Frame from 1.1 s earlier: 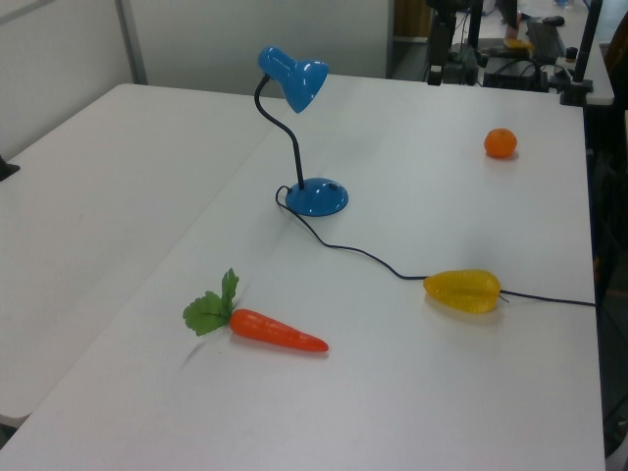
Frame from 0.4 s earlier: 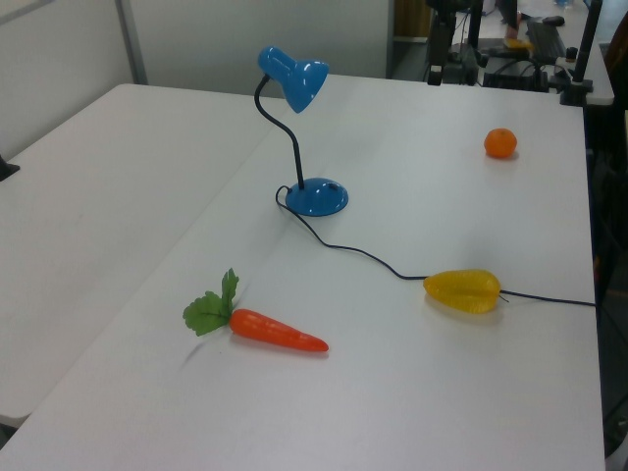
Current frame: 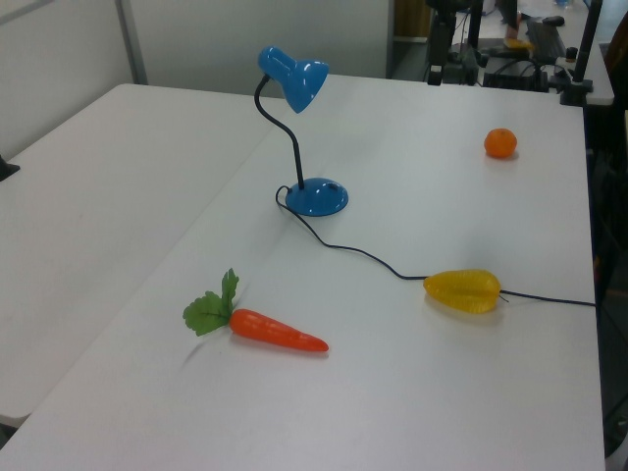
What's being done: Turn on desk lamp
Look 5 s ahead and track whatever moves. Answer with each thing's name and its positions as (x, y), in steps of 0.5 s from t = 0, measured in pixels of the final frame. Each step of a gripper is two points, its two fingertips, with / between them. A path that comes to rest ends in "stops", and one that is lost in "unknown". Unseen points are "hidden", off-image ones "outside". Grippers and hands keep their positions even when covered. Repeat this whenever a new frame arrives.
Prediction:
black robot gripper: (433, 84)/(437, 83) (433, 84)/(437, 83) (433, 85)/(437, 84) (431, 82)/(435, 81) (426, 85)/(430, 84) (405, 104)/(409, 104) (389, 122)/(392, 122) (369, 141)/(373, 142) (351, 159)/(354, 160) (341, 172)/(344, 173) (334, 179)/(337, 180)

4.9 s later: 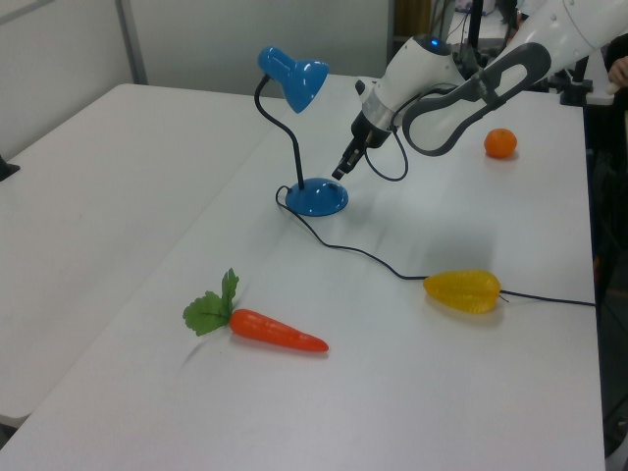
black robot gripper: (336, 178)/(339, 179) (330, 182)/(333, 183) (329, 184)/(331, 185) (328, 184)/(331, 185) (327, 182)/(330, 183) (333, 171)/(336, 172) (369, 163)/(372, 163) (405, 138)/(408, 137) (430, 93)/(434, 92) (434, 77)/(438, 76) (433, 83)/(437, 82)

